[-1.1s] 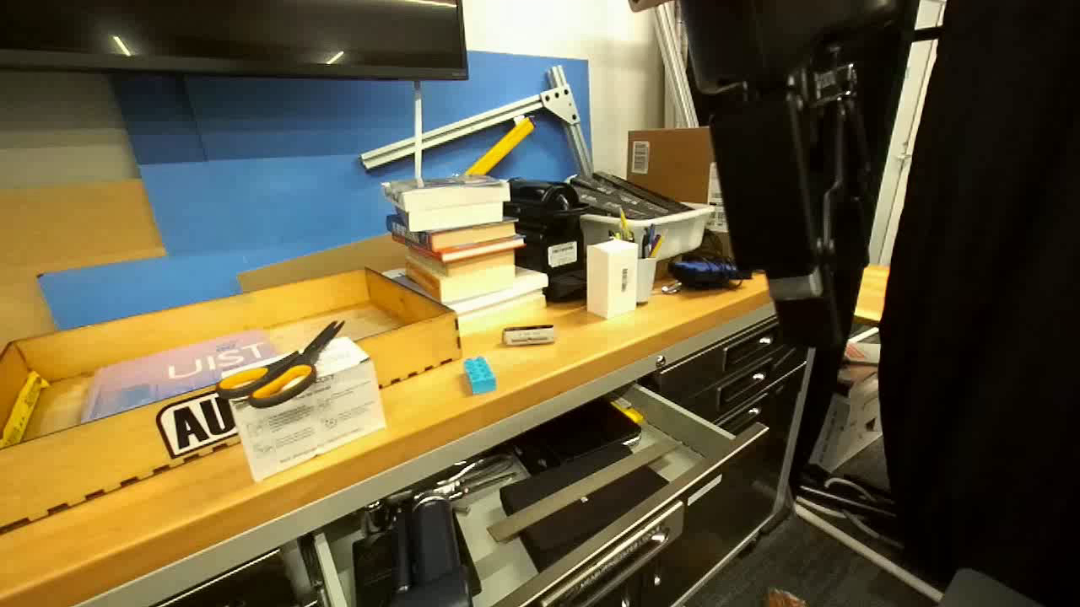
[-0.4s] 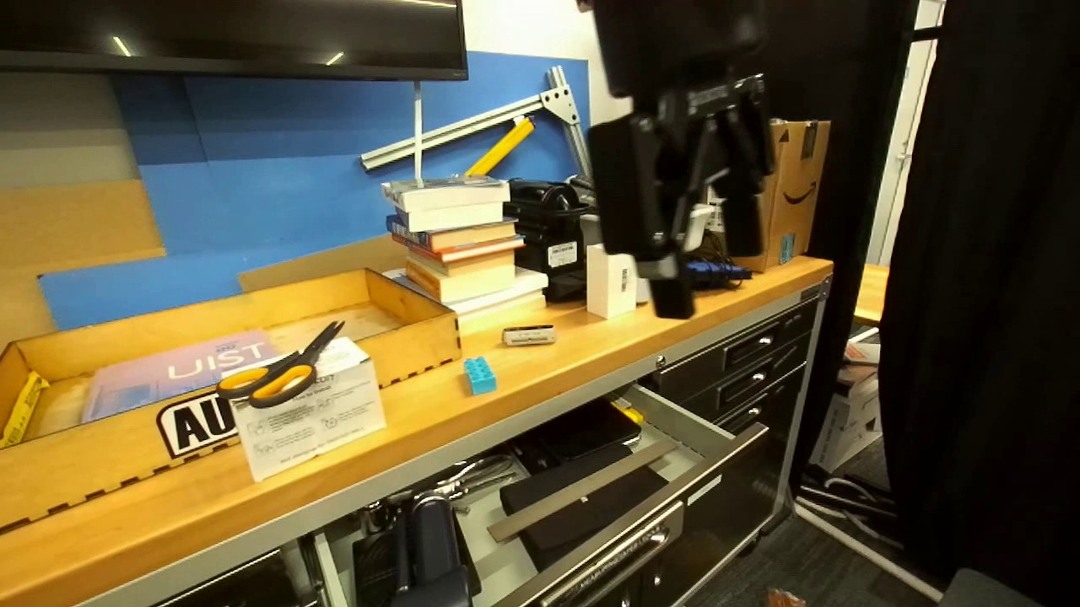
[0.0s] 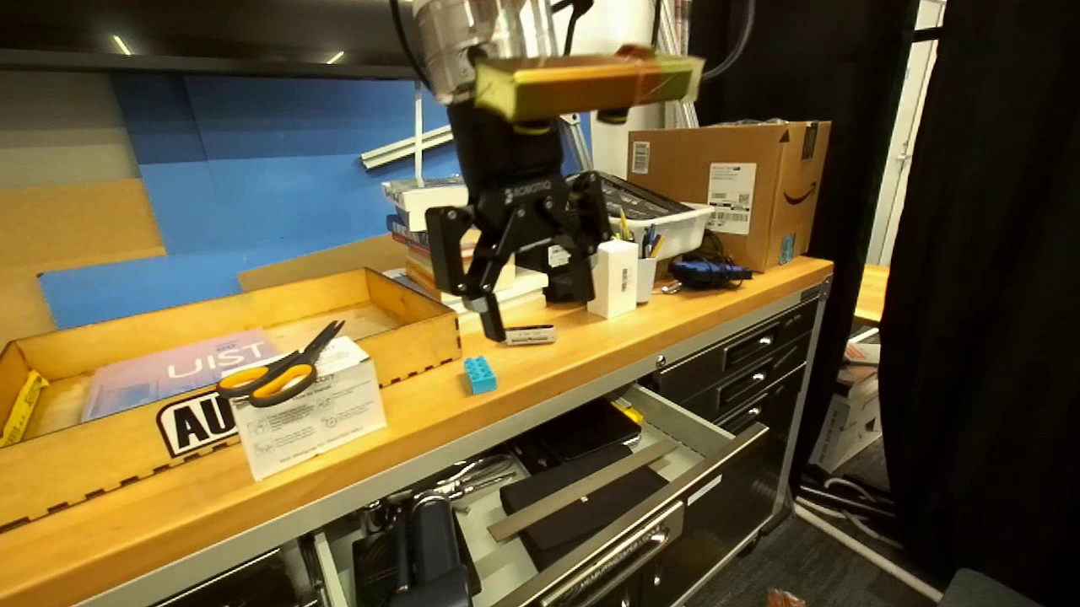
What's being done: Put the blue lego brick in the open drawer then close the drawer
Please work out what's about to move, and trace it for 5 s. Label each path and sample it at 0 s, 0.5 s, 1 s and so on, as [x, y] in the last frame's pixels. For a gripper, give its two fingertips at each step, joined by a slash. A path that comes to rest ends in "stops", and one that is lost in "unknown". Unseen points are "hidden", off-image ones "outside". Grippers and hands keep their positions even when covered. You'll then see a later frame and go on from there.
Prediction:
blue lego brick: [479, 374] [479, 374] [479, 374] [479, 374] [485, 377] [507, 400] [536, 476] [554, 549] [557, 563] stops
gripper: [580, 298]/[500, 335] [488, 353]/[412, 376] [492, 344]/[426, 362] [510, 357]/[451, 374] [498, 374]/[474, 380] [528, 389]/[503, 396] [557, 468]/[529, 478] [589, 478]/[519, 503] [681, 500]/[602, 537] [703, 559]/outside [654, 559]/[576, 605]

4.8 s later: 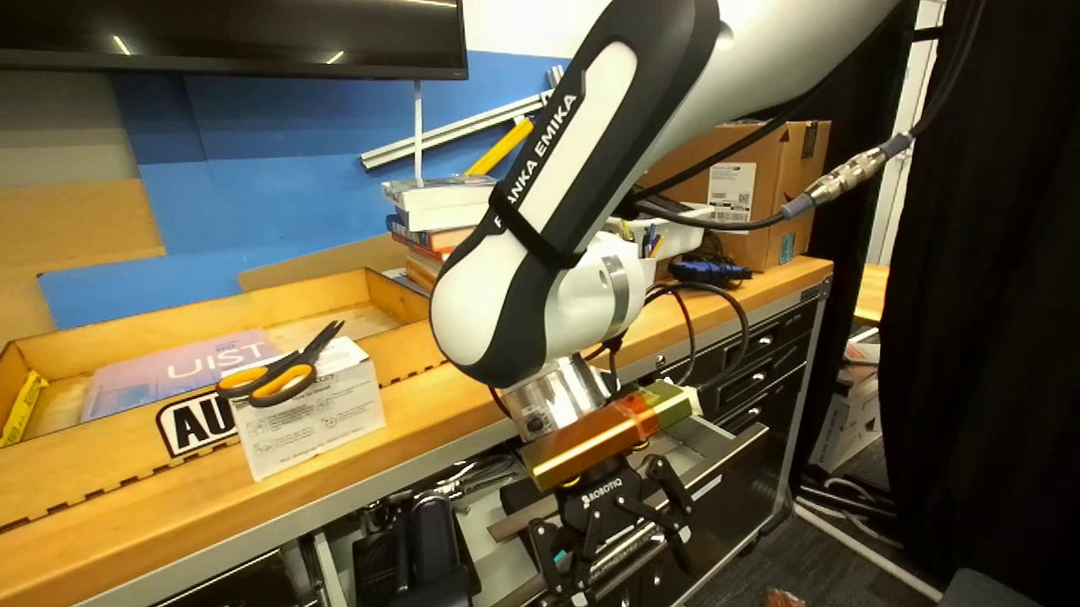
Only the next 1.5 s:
black drawer with metal handle: [545, 511] [516, 490] [488, 469] [472, 455]
gripper: [687, 571]/outside [608, 528]/[534, 572] [551, 483]/[486, 524] [514, 453]/[456, 494]

